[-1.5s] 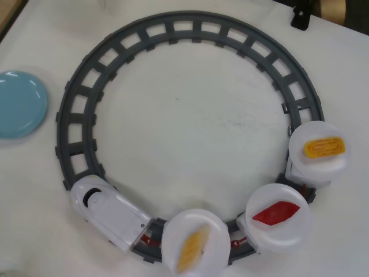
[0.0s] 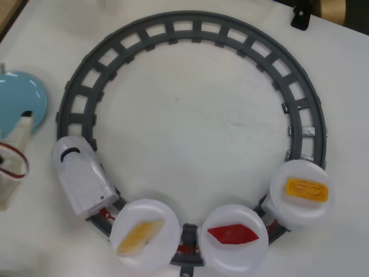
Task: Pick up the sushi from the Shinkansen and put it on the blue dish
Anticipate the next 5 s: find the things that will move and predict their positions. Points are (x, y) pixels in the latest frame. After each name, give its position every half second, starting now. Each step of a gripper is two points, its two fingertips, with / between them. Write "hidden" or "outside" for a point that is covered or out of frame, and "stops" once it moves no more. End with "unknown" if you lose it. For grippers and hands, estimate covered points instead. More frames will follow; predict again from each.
red tuna sushi: (233, 234) (217, 238) (199, 239) (181, 238) (162, 231) (126, 203) (91, 174) (57, 145) (31, 119) (5, 93) (0, 98)
white toy Shinkansen locomotive: (84, 176) (77, 162) (73, 147) (72, 132) (71, 118) (74, 106) (77, 94) (80, 82) (88, 71) (95, 60) (106, 50)
yellow and white nigiri sushi: (140, 237) (125, 229) (109, 218) (94, 205) (83, 193) (75, 179) (68, 164) (62, 150) (62, 134) (61, 117) (63, 101)
orange rolled egg sushi: (307, 190) (298, 202) (286, 213) (272, 223) (257, 232) (240, 236) (223, 241) (206, 244) (188, 243) (170, 241) (150, 236)
train car with white plate: (145, 235) (131, 229) (116, 219) (103, 208) (93, 195) (86, 182) (78, 169) (72, 155) (69, 140) (67, 124) (68, 109)
train car with white plate: (234, 239) (217, 242) (200, 243) (182, 242) (166, 239) (151, 233) (135, 227) (120, 220) (108, 209) (95, 198) (85, 184)
train car with white plate: (300, 194) (291, 204) (279, 215) (266, 224) (252, 232) (236, 236) (220, 240) (204, 243) (187, 242) (169, 240) (151, 235)
white robot gripper: (2, 65)/(28, 113) (128, 120)/(121, 172) (150, 177)/(137, 224) (171, 205)/(159, 251) (160, 213)/(153, 250) (124, 187)/(117, 219) (87, 161)/(81, 189) (58, 140)/(53, 165) outside outside outside

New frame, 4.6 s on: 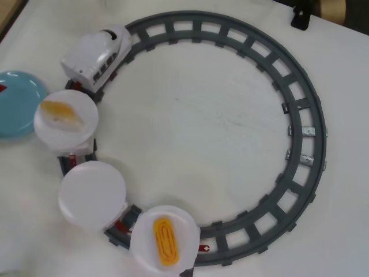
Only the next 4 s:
red tuna sushi: (0, 88) (0, 99) (0, 97) stops
white toy Shinkansen locomotive: (97, 58) (108, 48) (119, 40) (131, 32) (143, 26) (157, 22) (171, 19) (185, 18) (196, 17)
yellow and white nigiri sushi: (61, 114) (63, 97) (67, 83) (73, 69) (80, 56) (89, 45) (99, 34) (111, 24) (120, 17)
orange rolled egg sushi: (166, 241) (147, 235) (131, 228) (116, 218) (102, 207) (91, 194) (81, 181) (73, 166) (67, 154)
train car with white plate: (66, 121) (68, 106) (72, 92) (78, 80) (85, 68) (94, 57) (103, 46) (112, 37) (122, 29)
train car with white plate: (93, 196) (83, 181) (76, 167) (71, 153) (68, 138) (67, 124) (68, 109) (71, 95) (75, 85)
train car with white plate: (165, 240) (148, 234) (133, 227) (119, 219) (105, 209) (94, 197) (84, 184) (76, 169) (72, 158)

